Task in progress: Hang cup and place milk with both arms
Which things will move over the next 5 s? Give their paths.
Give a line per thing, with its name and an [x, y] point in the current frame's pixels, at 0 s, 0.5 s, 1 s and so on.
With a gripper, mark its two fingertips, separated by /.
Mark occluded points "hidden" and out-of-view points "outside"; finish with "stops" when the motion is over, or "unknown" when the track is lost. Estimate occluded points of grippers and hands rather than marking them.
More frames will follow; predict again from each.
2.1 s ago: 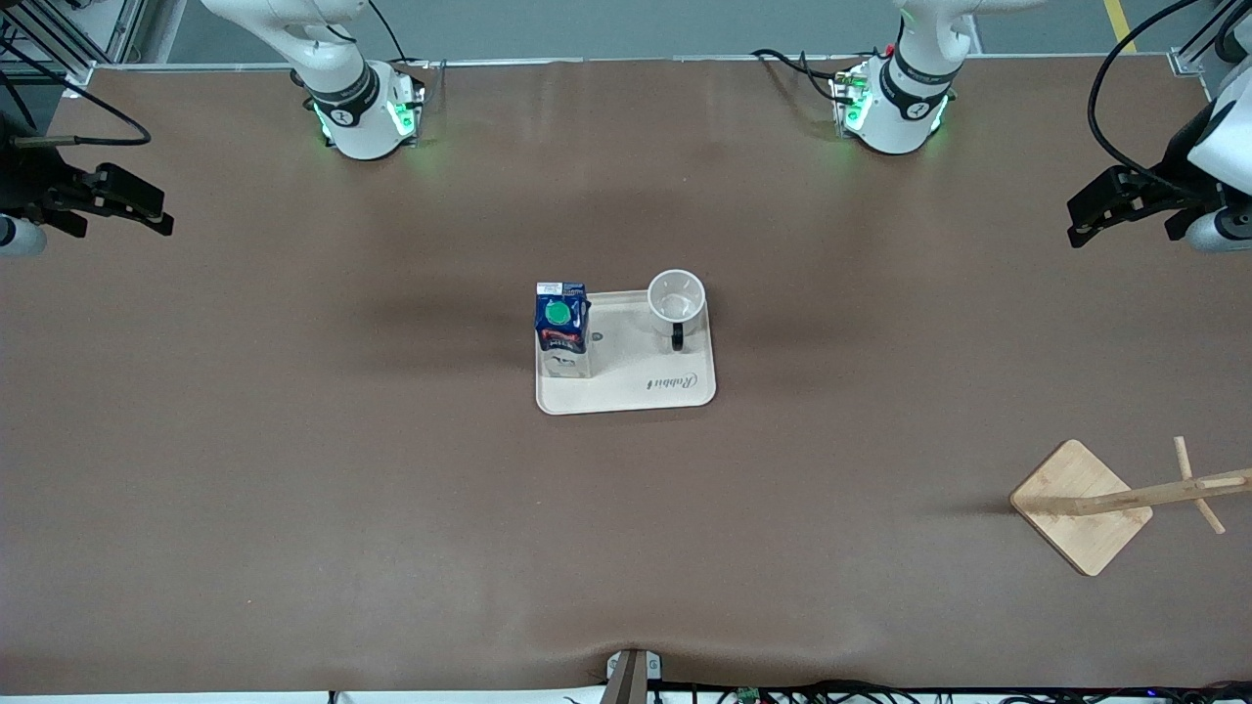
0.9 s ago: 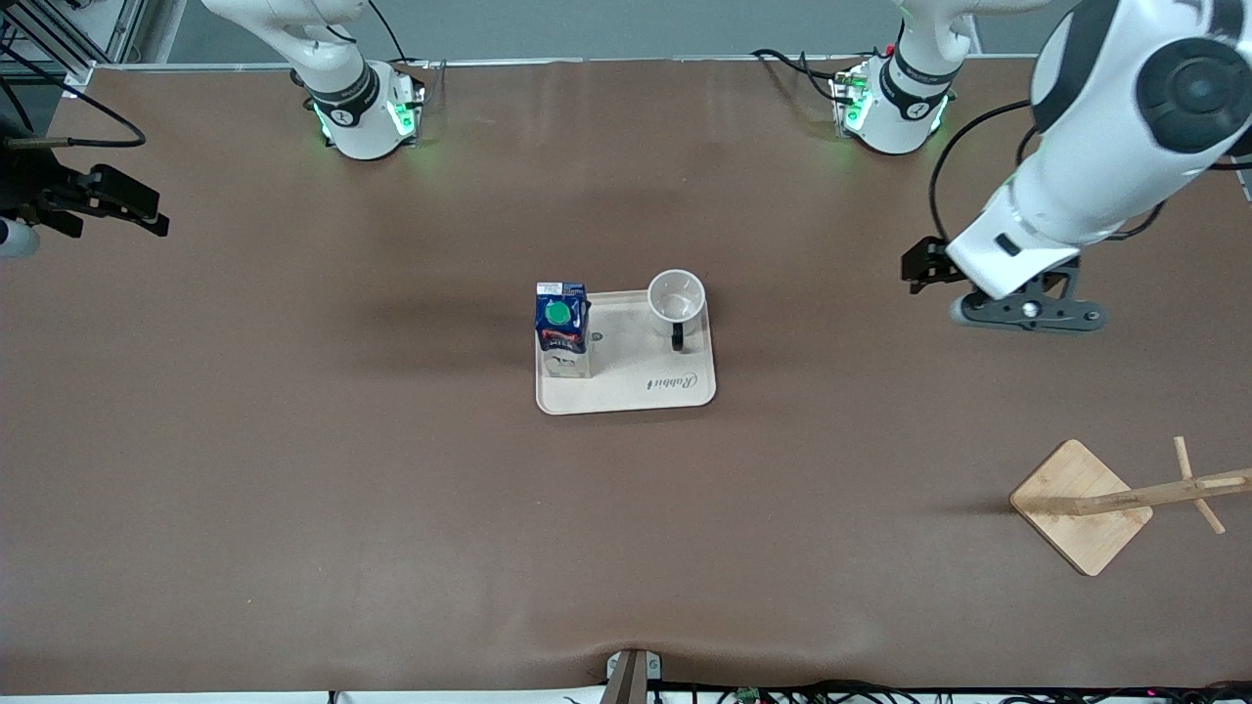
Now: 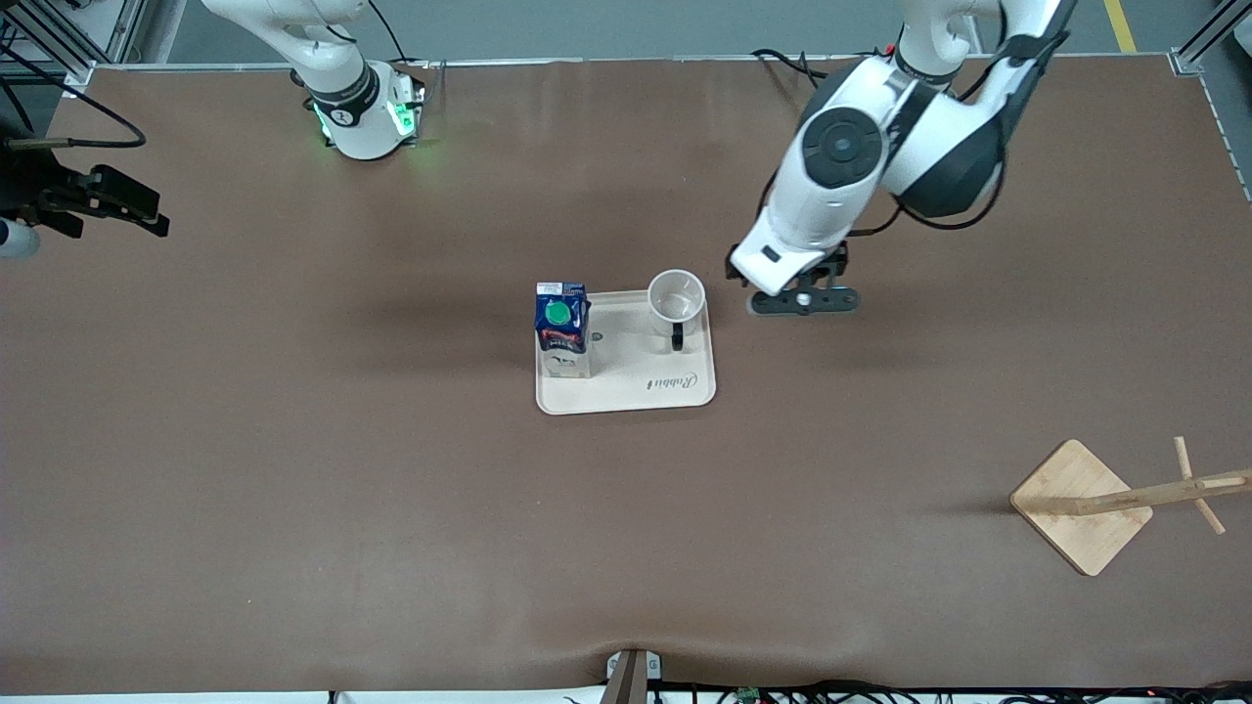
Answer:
white smiley cup: [677, 307] [677, 307] [677, 307] [676, 308] [672, 315] [683, 335] [773, 378] [905, 408] [1038, 415] [1111, 427] [1149, 446]
robot's left gripper: [744, 279]/[806, 277] [693, 281]/[748, 280] [683, 287]/[733, 287] [697, 290]/[717, 290] [694, 299]/[698, 299] [693, 317]/[696, 317] [774, 353]/[778, 352] [937, 387]/[942, 386] [1085, 393]/[1090, 393] [1166, 404]/[1171, 403] [1212, 423]/[1216, 423]
robot's right gripper: [84, 230]/[163, 228] [85, 230]/[164, 228] [85, 230]/[164, 228] [85, 230]/[164, 228] [77, 231]/[156, 231] [58, 272]/[136, 274] [64, 329]/[142, 331] [16, 318]/[96, 323] [13, 314]/[92, 321] [9, 294]/[91, 299] [13, 281]/[95, 287]

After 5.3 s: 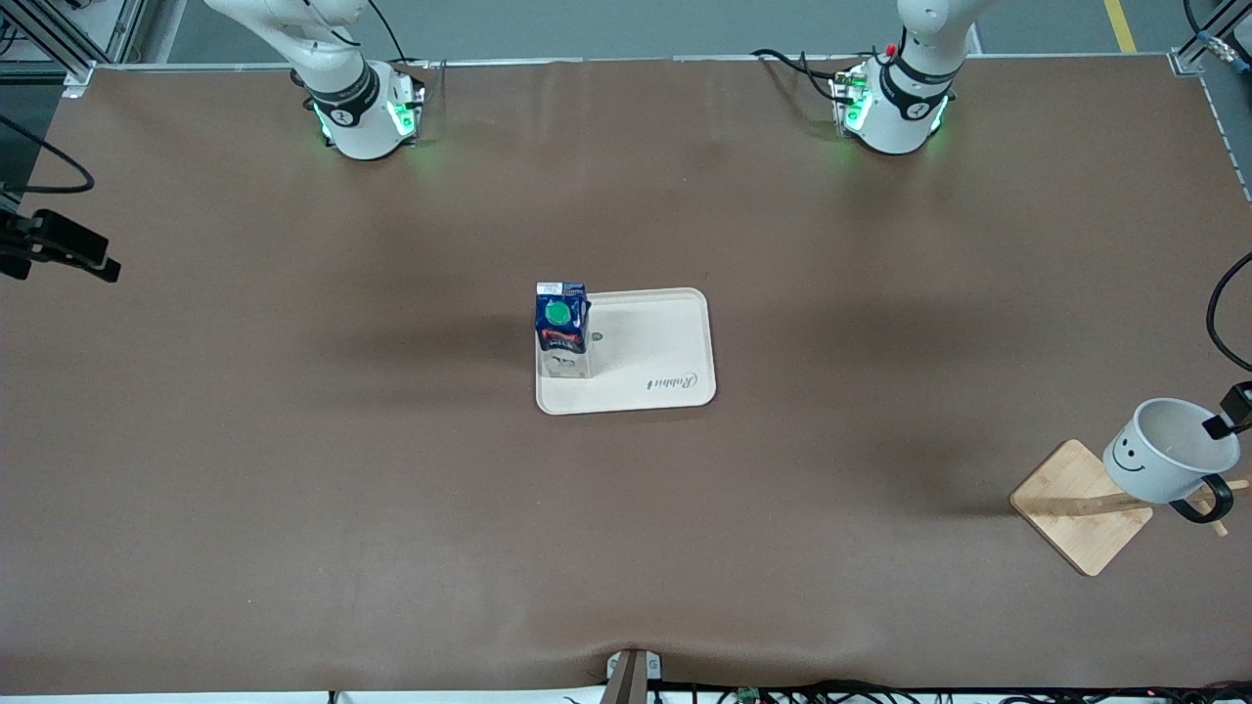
white smiley cup: [1170, 456] [1169, 455] [1163, 456] [1168, 461] [1168, 474] [1171, 483] [1173, 489] [1174, 492] [1174, 494] [1172, 488] [1170, 480]
robot's left gripper: [1213, 431]/[1217, 431] [1212, 432]/[1217, 431] [1205, 432]/[1209, 432] [1210, 432]/[1214, 431] [1206, 431]/[1212, 430] [1183, 434]/[1222, 430] [1145, 415]/[1208, 403] [1124, 378]/[1195, 362] [1121, 359]/[1195, 343] stops
robot's right gripper: [30, 271]/[114, 273] [23, 264]/[109, 268] [21, 265]/[106, 269] [69, 277]/[152, 276] [178, 290]/[256, 281] [340, 280]/[409, 280] [417, 297]/[480, 298] [477, 296]/[538, 303] [511, 301]/[570, 306] stops

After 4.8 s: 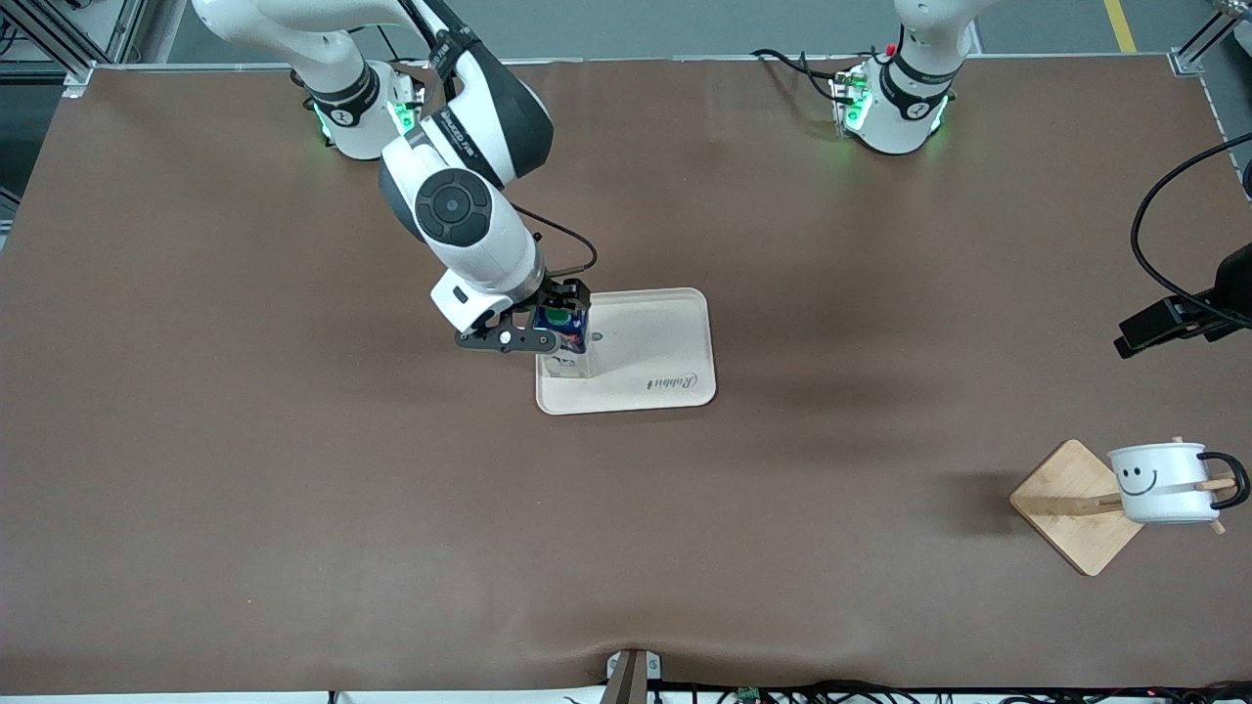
blue milk carton: [561, 329] [561, 329] [561, 329] [561, 329] [556, 326] [485, 326] [358, 325] [286, 325] [261, 326] stops
robot's left gripper: [1123, 350]/[1201, 334] [1118, 349]/[1197, 334] [1125, 337]/[1206, 322] [1127, 323]/[1213, 310] [1100, 292]/[1185, 282] [1083, 274]/[1168, 266] [1083, 272]/[1168, 265] [1069, 270]/[1154, 265] stops
robot's right gripper: [512, 307]/[571, 309] [525, 309]/[582, 309] [531, 307]/[588, 306] [537, 314]/[582, 313] [540, 313]/[577, 315] [441, 305]/[481, 315] [313, 306]/[355, 316] [199, 315]/[237, 320] [216, 315]/[252, 317] stops

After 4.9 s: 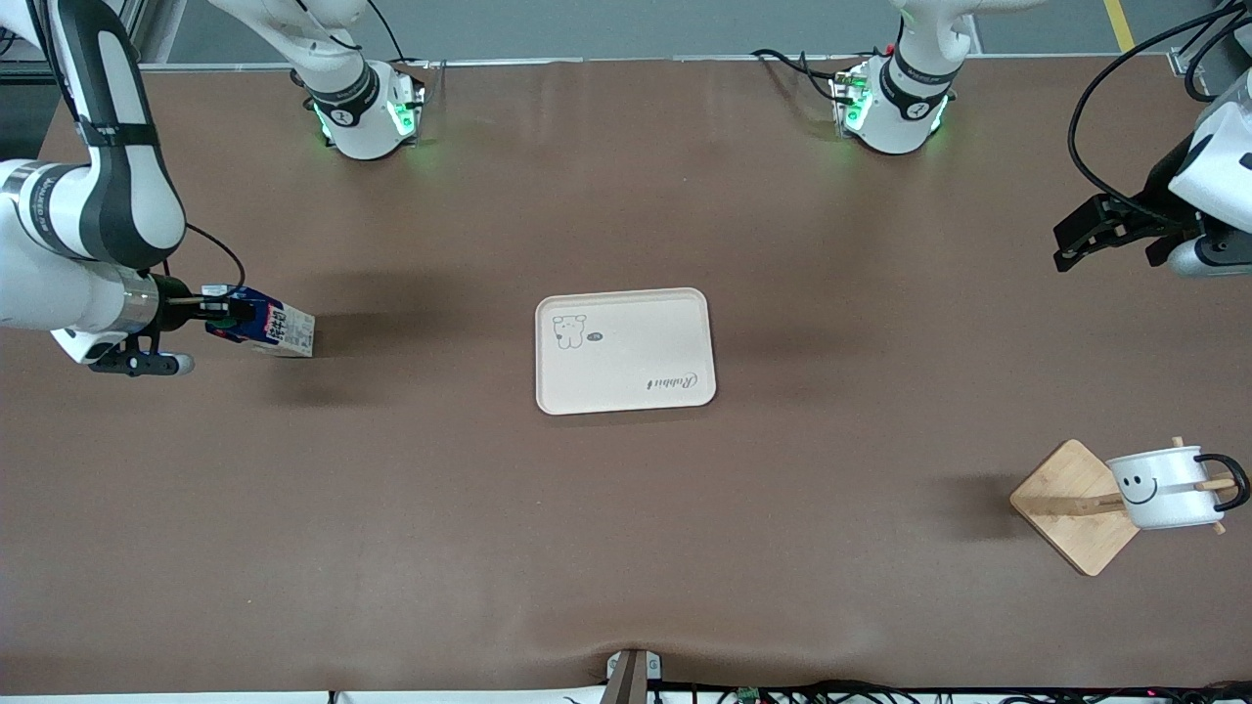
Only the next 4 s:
robot's left gripper: [1061, 265]/[1145, 260] [1070, 264]/[1155, 258] [1067, 260]/[1151, 254] [1070, 259]/[1154, 253] [1072, 258]/[1157, 251] [1075, 252]/[1160, 245] stops
robot's right gripper: [215, 310]/[249, 311] [214, 309]/[247, 309] [206, 307]/[256, 307] [188, 308]/[240, 308] [111, 319]/[179, 310] [70, 300]/[145, 299] [90, 220]/[167, 219] [71, 213]/[154, 212] [83, 218]/[167, 216]

